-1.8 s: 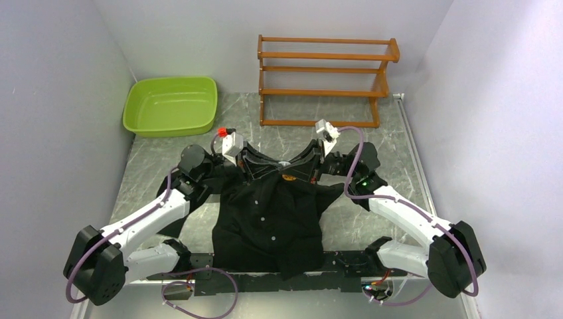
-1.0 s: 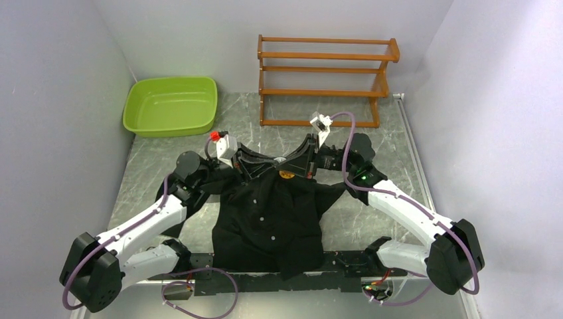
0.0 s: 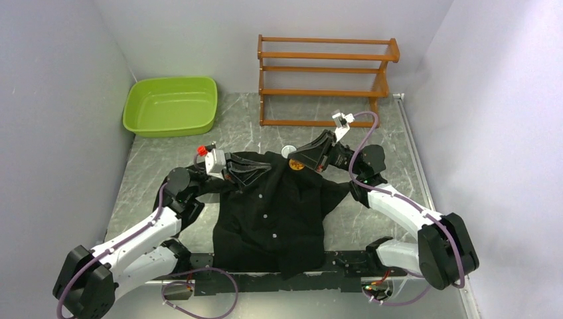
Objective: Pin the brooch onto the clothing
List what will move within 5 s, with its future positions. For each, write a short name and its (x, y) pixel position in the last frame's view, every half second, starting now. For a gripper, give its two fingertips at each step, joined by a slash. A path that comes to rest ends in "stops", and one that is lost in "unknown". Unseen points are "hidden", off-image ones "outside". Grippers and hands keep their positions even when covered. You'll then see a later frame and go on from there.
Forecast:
black button-up shirt: (264, 211) (263, 213) (263, 215) (262, 212) (262, 203) (262, 195) (262, 195) (261, 194) (261, 194) (263, 193) (266, 191)
blue round brooch: (289, 152) (295, 177) (301, 203) (304, 211) (303, 191) (303, 174) (306, 167) stops
orange round brooch: (296, 164) hidden hidden hidden hidden (306, 180) (308, 173) (310, 167) stops
robot's left gripper: (270, 165)/(270, 165) (271, 165)/(271, 166) (244, 150)/(264, 157) (235, 164)/(255, 165) (227, 164)/(245, 163) (219, 154)/(221, 153) (203, 143)/(223, 138) (182, 180)/(203, 168) (185, 195)/(197, 182) (179, 186)/(179, 186) (151, 195)/(162, 173)
robot's right gripper: (288, 154)/(288, 153) (288, 159)/(290, 147) (301, 144)/(318, 142) (298, 185)/(309, 186) (295, 173)/(295, 173) (298, 110)/(298, 110) (305, 115)/(328, 115) (337, 175)/(354, 185) (331, 178)/(335, 182) (361, 171)/(361, 171) (378, 153)/(388, 166)

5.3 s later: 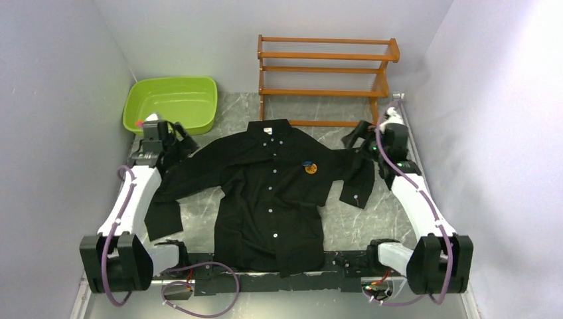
robot's left gripper: (177, 160)/(196, 146) (223, 152)/(241, 147) (235, 146)/(243, 145) (240, 140)/(240, 140) (238, 130)/(238, 130) (225, 127)/(246, 125) (224, 219)/(242, 216) (227, 252)/(228, 252) (228, 258)/(228, 258) (227, 219)/(251, 214) (208, 173)/(227, 162)
robot's right gripper: (344, 139)/(363, 147) (346, 144)/(370, 152) (332, 136)/(355, 140) (299, 154)/(319, 154) (292, 142)/(312, 142) (303, 130)/(325, 129) (293, 214)/(311, 208) (286, 246)/(307, 242) (303, 256)/(324, 256) (281, 223)/(303, 220) (334, 154)/(350, 167)

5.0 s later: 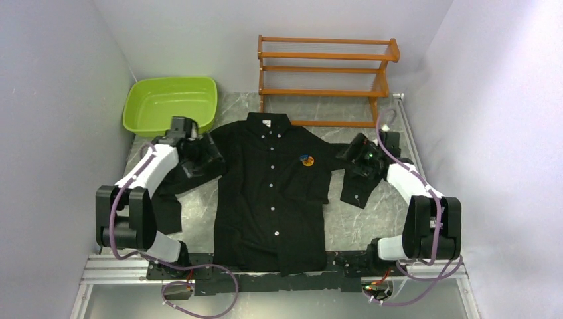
blue round brooch: (304, 158) (304, 158) (314, 160) (316, 160) (316, 160) (316, 160) (314, 158) (311, 155) stops
orange round brooch: (308, 161) (308, 161) (319, 162) (320, 162) (320, 162) (320, 162) (319, 160) (316, 157) stops
robot's left gripper: (205, 173)/(223, 161) (176, 192)/(183, 178) (178, 183)/(178, 183) (171, 187)/(175, 175) (203, 159)/(222, 149) (235, 143)/(254, 142) (237, 134)/(238, 134) (233, 125)/(235, 125) (231, 121)/(251, 121) (218, 209)/(237, 203) (211, 239)/(232, 229)
robot's right gripper: (337, 156)/(353, 169) (354, 159)/(362, 171) (375, 168)/(375, 168) (371, 145)/(386, 162) (326, 130)/(347, 135) (311, 144)/(329, 144) (310, 137)/(318, 136) (307, 129)/(317, 129) (309, 134)/(330, 133) (321, 192)/(340, 197) (319, 224)/(328, 229)

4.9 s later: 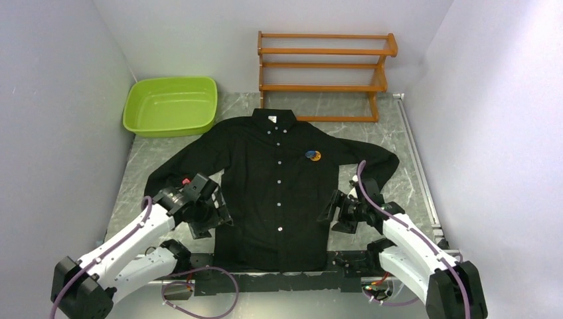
robot's left gripper: (211, 235)/(231, 224) (207, 246)/(225, 239) (222, 240)/(222, 240) (217, 236)/(217, 236) (212, 243)/(212, 243) (210, 246)/(210, 246) (211, 245)/(211, 245) (210, 245)/(210, 245) (196, 241)/(224, 238) (223, 207)/(247, 202) (183, 181)/(202, 167)
robot's right gripper: (318, 220)/(332, 228) (329, 219)/(329, 219) (317, 212)/(330, 215) (323, 219)/(339, 223) (326, 244)/(327, 244) (321, 240)/(332, 242) (316, 244)/(317, 244) (322, 245)/(332, 246) (311, 223)/(333, 225) (327, 184)/(345, 194) (357, 170)/(374, 184)

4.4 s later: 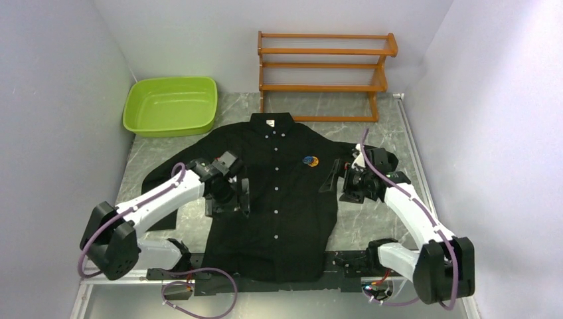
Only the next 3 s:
robot's left gripper: (221, 218)/(246, 215) (188, 180)/(206, 166) (162, 174)/(182, 160) (159, 178)/(182, 170) (171, 160)/(193, 156) (176, 158)/(198, 156) (176, 158)/(198, 156)
robot's right gripper: (321, 189)/(339, 198) (353, 173)/(371, 188) (378, 155)/(398, 169) (376, 166)/(398, 177) (368, 159)/(391, 165) (358, 152)/(382, 155) (357, 155)/(380, 157)

